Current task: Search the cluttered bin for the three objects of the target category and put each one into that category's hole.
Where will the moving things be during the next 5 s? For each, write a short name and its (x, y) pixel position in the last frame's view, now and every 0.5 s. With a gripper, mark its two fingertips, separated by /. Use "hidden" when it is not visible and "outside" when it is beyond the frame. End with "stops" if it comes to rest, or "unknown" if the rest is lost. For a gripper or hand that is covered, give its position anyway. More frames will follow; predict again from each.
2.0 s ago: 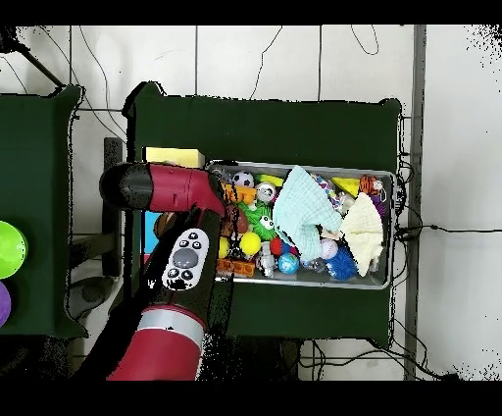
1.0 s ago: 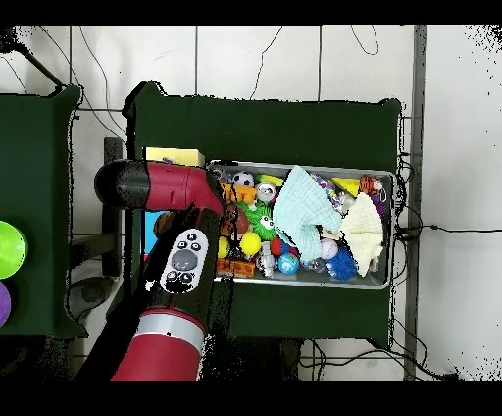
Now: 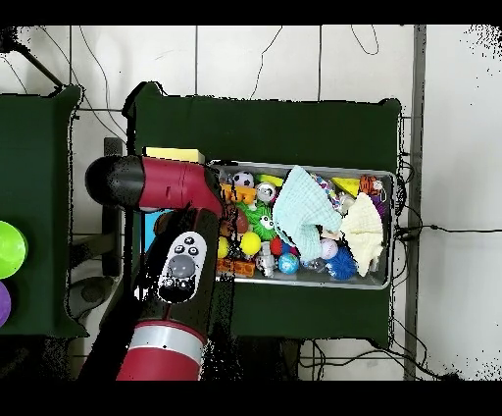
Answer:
gripper: (174, 181)/(174, 181) (171, 178)/(171, 178) (167, 171)/(167, 171) (163, 160)/(163, 160) (163, 149)/(163, 149) (170, 146)/(170, 146) (178, 147)/(178, 147) (183, 151)/(183, 151) (185, 154)/(185, 154) (188, 154)/(188, 154) (189, 166)/(189, 166)

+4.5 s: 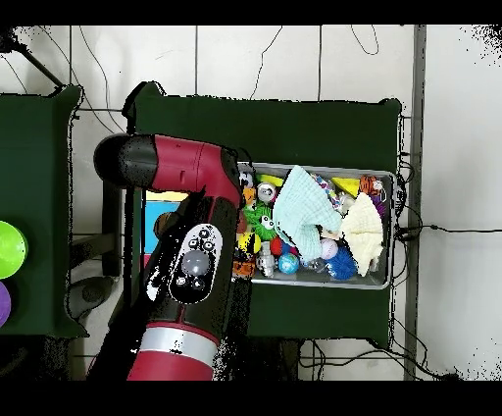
gripper: (188, 154)/(188, 154) (189, 166)/(189, 166) (182, 170)/(182, 170) (170, 182)/(170, 182) (171, 180)/(171, 180) (171, 180)/(171, 180) (171, 179)/(171, 179) (177, 176)/(177, 176) (182, 175)/(182, 175) (202, 169)/(202, 169) (249, 178)/(249, 178)

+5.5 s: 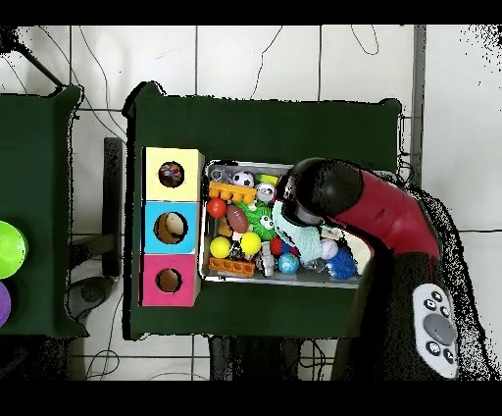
light blue cloth: (304, 212) (304, 212) (304, 212) (304, 212) (303, 213) (303, 220) (303, 219) (303, 215) (292, 212) (280, 215) (273, 225)
polka-dot cloth: hidden hidden hidden (323, 196) (323, 197) (320, 199) (322, 197) (322, 193) (314, 199) (306, 207) (298, 216)
gripper: (310, 197)/(310, 197) (296, 198)/(313, 200) (289, 205)/(305, 207) (294, 210)/(309, 210) (292, 218)/(307, 218) (296, 225)/(296, 225) (296, 224)/(296, 224) (286, 213)/(286, 213) (272, 206)/(272, 206) (262, 223)/(262, 223) (248, 243)/(248, 243)

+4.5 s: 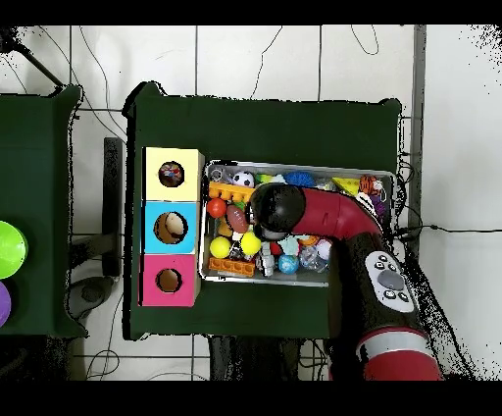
light blue cloth: (280, 215) (273, 225) (268, 233) stops
polka-dot cloth: (306, 207) (298, 216) (294, 217) (293, 218) (293, 220) (293, 220) (293, 220) (293, 220) (293, 220) (293, 220) hidden
gripper: (265, 217)/(265, 217) (251, 239)/(251, 239) (245, 246)/(245, 246) (231, 244)/(246, 243) (230, 229)/(246, 228) (236, 202)/(252, 201) (246, 187)/(262, 186) (271, 196)/(287, 194) (285, 213)/(301, 212) (288, 218)/(303, 217) (290, 225)/(305, 223)

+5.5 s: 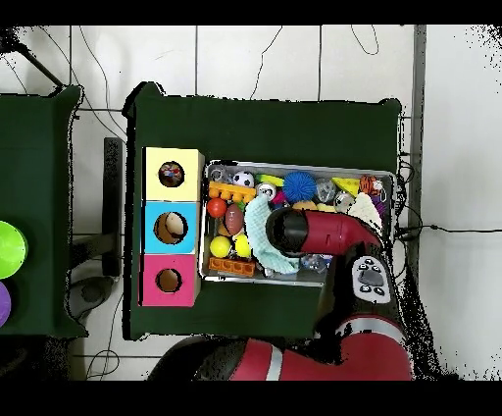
gripper: (295, 229)/(309, 229) (306, 229)/(306, 229) (302, 227)/(302, 227) (290, 214)/(290, 214) (278, 207)/(278, 207) (278, 216)/(294, 215) (286, 220)/(301, 219) (290, 228)/(304, 226) (291, 231)/(305, 229) (293, 230)/(308, 229) (300, 228)/(315, 228)

